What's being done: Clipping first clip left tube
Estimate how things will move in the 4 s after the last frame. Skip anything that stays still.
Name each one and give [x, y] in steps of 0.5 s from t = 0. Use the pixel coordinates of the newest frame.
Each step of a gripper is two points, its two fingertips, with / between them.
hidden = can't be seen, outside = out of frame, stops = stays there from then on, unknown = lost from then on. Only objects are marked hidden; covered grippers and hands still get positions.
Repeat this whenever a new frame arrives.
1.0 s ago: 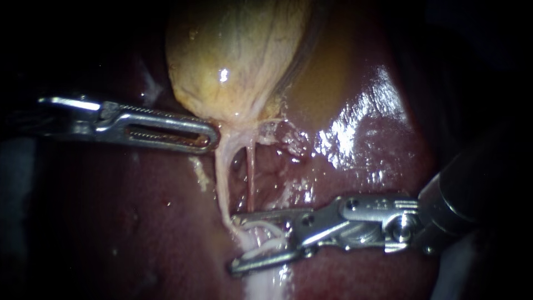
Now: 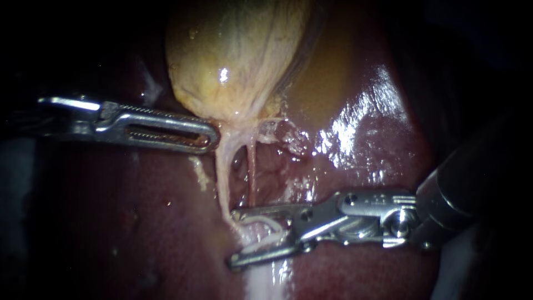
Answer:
white surgical clip: [257, 234] [254, 226] [249, 220] [247, 220] [246, 235] [242, 243] [237, 238] [233, 233] [231, 230]
right gripper: [232, 214]/[229, 262] [230, 207]/[226, 254] [224, 202]/[219, 249] [220, 203]/[217, 248] [217, 218]/[215, 264] [209, 228]/[211, 272] [203, 229]/[205, 260] [197, 230]/[199, 249] [194, 230]/[195, 242]

